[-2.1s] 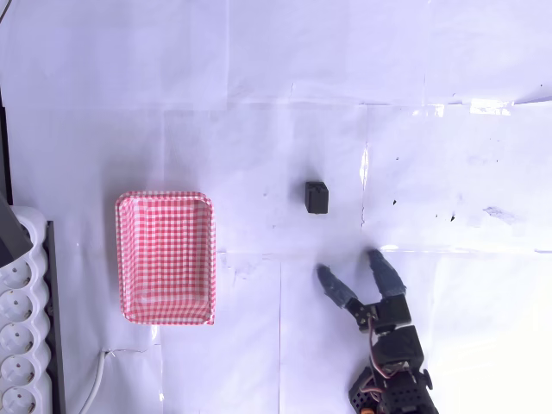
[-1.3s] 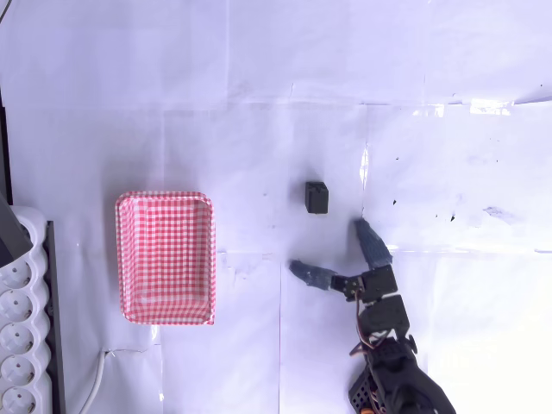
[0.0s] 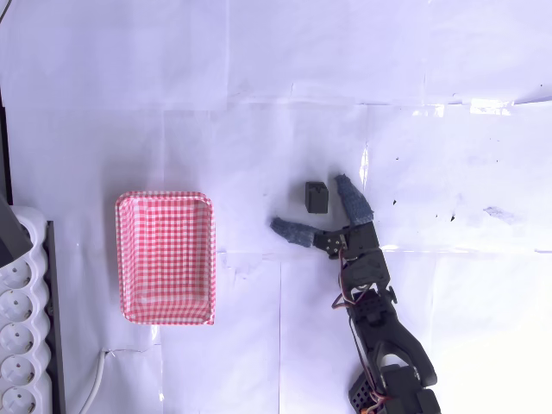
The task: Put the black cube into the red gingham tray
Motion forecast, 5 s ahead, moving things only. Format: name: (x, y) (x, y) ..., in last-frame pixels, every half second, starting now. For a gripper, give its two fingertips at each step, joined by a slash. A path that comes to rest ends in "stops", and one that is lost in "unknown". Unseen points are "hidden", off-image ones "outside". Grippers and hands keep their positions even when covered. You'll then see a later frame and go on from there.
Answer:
black cube: (317, 198) (317, 198) (318, 196) (321, 193) (322, 186) (277, 216) (206, 263) (169, 265) (165, 265) (154, 276) (154, 276)
robot gripper: (273, 222)/(340, 176) (273, 215)/(339, 172) (277, 201)/(334, 170) (291, 183)/(330, 169) (300, 175)/(332, 167) (258, 212)/(290, 202) (191, 266)/(222, 250) (153, 274)/(182, 252) (139, 288)/(178, 252) (129, 317)/(181, 259) (216, 323)/(259, 277)

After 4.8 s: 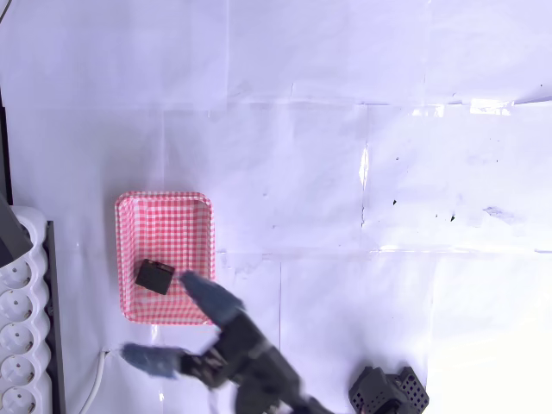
robot gripper: (123, 350)/(183, 275) (354, 283)/(373, 279) (375, 298)/(389, 296) (391, 310)/(401, 310) stops

